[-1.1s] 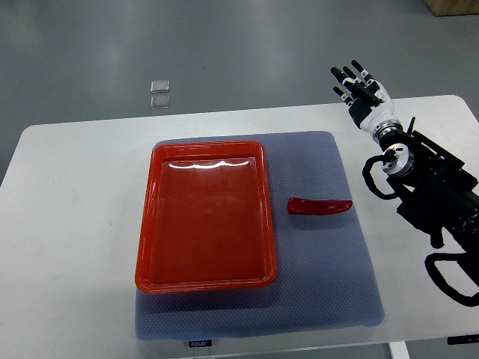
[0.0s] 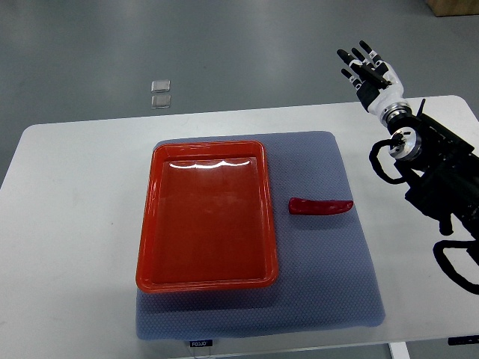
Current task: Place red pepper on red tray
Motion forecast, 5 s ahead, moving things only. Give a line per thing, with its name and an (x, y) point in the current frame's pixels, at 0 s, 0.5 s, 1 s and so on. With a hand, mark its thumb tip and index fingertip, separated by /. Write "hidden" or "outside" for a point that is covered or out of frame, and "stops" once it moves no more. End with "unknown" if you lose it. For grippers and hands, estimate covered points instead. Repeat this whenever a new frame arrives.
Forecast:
red pepper: (319, 206) (319, 206) (319, 206) (319, 206) (319, 207) (319, 211) (318, 206) (276, 161) (201, 171) (185, 193) (190, 200)
white and black robot hand: (354, 65)/(340, 52) (291, 77)/(302, 31) (329, 204)/(286, 167) (331, 213)/(291, 182) (330, 221)/(296, 196) (325, 221)/(299, 207) (321, 215)/(300, 203) (280, 171)/(260, 158) (207, 180)/(185, 167) (192, 194)/(172, 178) (200, 166)/(187, 136)

